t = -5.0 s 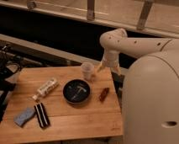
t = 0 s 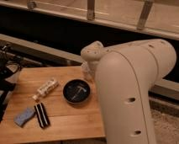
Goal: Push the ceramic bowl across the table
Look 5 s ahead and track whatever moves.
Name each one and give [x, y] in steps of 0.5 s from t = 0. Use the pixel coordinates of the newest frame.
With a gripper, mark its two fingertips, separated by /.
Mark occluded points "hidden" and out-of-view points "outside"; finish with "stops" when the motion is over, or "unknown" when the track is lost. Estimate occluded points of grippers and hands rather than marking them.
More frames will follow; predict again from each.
robot's right gripper: [96, 81]/[98, 81] [95, 83]/[97, 83] [93, 84]/[95, 84] [92, 84]/[94, 84] [94, 84]/[97, 84] [92, 84]/[93, 84] [89, 85]/[90, 86] [87, 86]/[88, 86] [89, 85]/[90, 85] [93, 88]/[94, 88] [94, 91]/[95, 92]

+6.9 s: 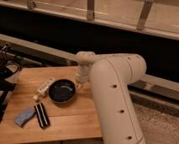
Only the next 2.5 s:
black ceramic bowl: [62, 92] [58, 92] [56, 91] [53, 91] [51, 91] [50, 91]
small white plastic bottle: [45, 88] [43, 87] [41, 87] [39, 87] [38, 87] [37, 87]
robot's right gripper: [78, 92]/[79, 92] [74, 92]/[75, 92] [72, 92]/[73, 92] [69, 93]/[70, 93] [65, 92]/[72, 92] [60, 91]/[73, 91]

